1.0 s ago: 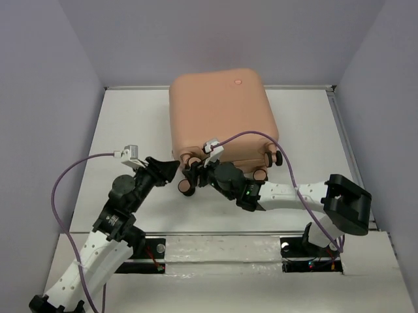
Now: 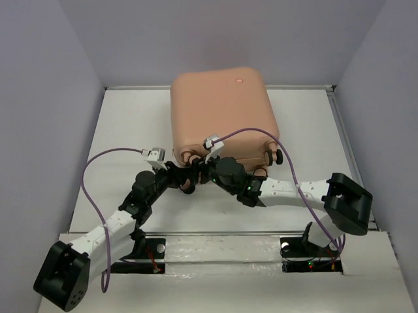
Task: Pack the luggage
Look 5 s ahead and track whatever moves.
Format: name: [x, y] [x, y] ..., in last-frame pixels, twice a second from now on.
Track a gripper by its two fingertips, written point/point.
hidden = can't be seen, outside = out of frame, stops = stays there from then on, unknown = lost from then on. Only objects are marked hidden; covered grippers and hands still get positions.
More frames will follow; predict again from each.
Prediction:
pink hard-shell suitcase: [225, 124] [225, 123] [232, 124] [233, 124] [232, 123] [231, 123] [231, 123] [231, 124] [229, 126] [224, 123] [224, 123]
robot's left gripper: [185, 168]/[190, 168] [189, 168]/[189, 168] [178, 165]/[178, 165] [182, 165]/[182, 165] [189, 184]/[199, 186] [196, 171]/[206, 173] [202, 173]/[208, 175] [201, 172]/[201, 172] [191, 172]/[191, 172] [152, 149]/[170, 142] [132, 139]/[152, 139]
robot's right gripper: [185, 165]/[196, 159] [186, 164]/[197, 158] [208, 171]/[219, 164] [216, 173]/[227, 167] [212, 171]/[223, 165] [209, 171]/[220, 165] [205, 172]/[215, 166] [205, 172]/[216, 166] [219, 180]/[229, 173] [209, 178]/[209, 178] [199, 169]/[217, 155]

